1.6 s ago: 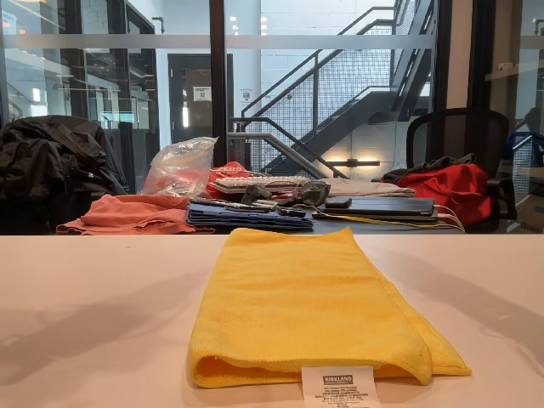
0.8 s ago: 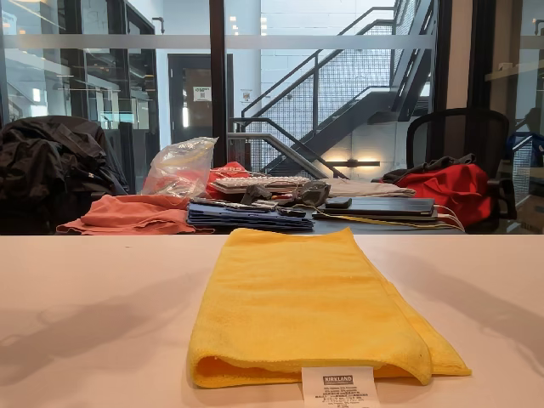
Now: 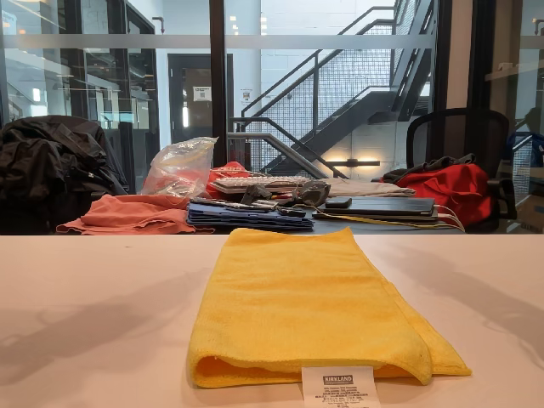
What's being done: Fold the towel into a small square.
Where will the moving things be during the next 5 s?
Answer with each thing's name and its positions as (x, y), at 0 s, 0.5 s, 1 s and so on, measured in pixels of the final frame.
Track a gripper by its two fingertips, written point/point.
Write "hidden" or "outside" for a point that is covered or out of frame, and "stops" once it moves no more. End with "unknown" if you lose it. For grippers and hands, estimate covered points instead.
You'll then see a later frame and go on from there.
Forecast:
yellow towel: (311, 309) (311, 309) (311, 309) (311, 309) (311, 309) (311, 309) (311, 309) (311, 309) (314, 311) (324, 337) (334, 353)
left gripper: outside outside outside (140, 60)/(155, 25) (169, 113)/(198, 84) (155, 101)/(181, 72) (133, 211)/(181, 196) (102, 158)/(122, 121) (94, 151)/(111, 109) (90, 136)/(117, 102) (87, 124)/(122, 97)
right gripper: outside outside outside outside (488, 241)/(541, 244) (485, 235)/(539, 238) (471, 244)/(525, 245) (407, 343)/(466, 332) (397, 358)/(455, 360) (431, 386)/(466, 386) (457, 388)/(473, 387)

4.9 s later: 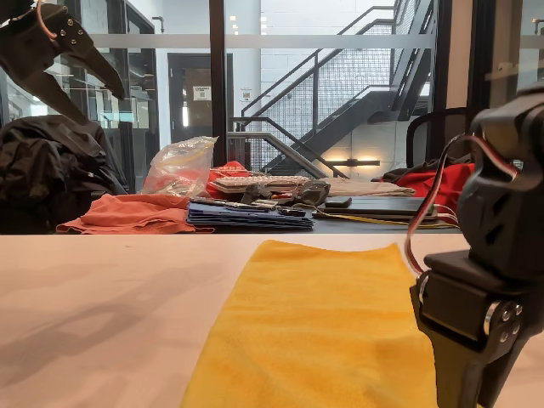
yellow towel: (332, 357) (344, 339) (356, 321) (370, 293) (359, 301) stops
left gripper: (87, 124)/(122, 97) (89, 125)/(123, 98) (91, 125)/(125, 98) (99, 150)/(135, 120) (99, 154)/(134, 125) (103, 150)/(141, 125) (110, 144)/(150, 119) (211, 159)/(248, 129) (345, 230)/(391, 198) (349, 278)/(404, 260) (380, 292)/(426, 296)
right gripper: (459, 406)/(474, 406) (451, 306)/(469, 304) (444, 204)/(464, 201) (426, 175)/(445, 174) (414, 215)/(430, 220) (383, 230)/(426, 238) (406, 170)/(456, 200) (455, 75)/(496, 109) outside outside outside

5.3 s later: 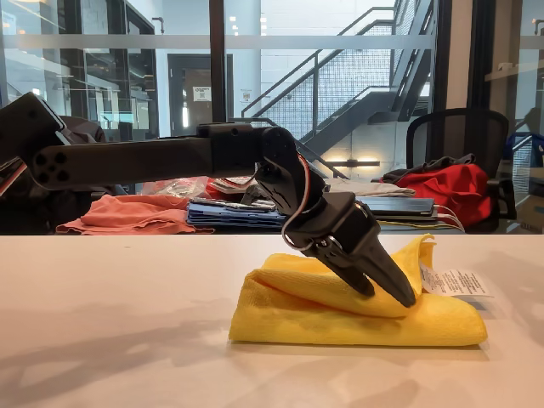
yellow towel: (356, 301) (356, 301) (356, 296) (354, 291) (349, 286) (346, 288) (347, 291) stops
left gripper: (371, 294)/(411, 306) (377, 297)/(415, 309) (374, 260)/(394, 267) (362, 229)/(368, 230) (321, 221)/(326, 222) (299, 227)/(305, 227) (290, 235)/(320, 236) (263, 216)/(281, 212) (245, 187)/(261, 178) (271, 172)/(287, 162) (307, 219)/(313, 216)

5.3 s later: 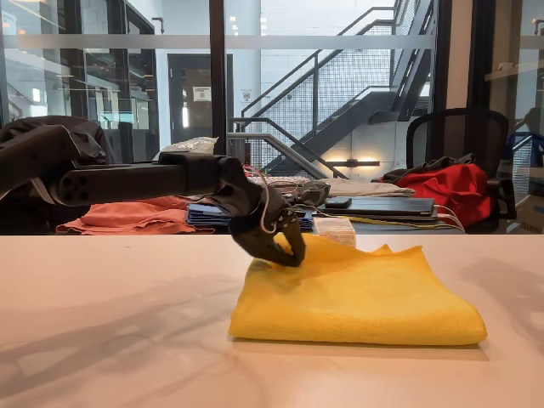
yellow towel: (350, 296) (345, 294) (341, 292) (336, 291) stops
left gripper: (296, 265)/(302, 261) (293, 258)/(299, 255) (290, 252)/(296, 249) (287, 245)/(293, 242) (300, 205)/(307, 201) (160, 100)/(165, 95) outside outside outside outside outside

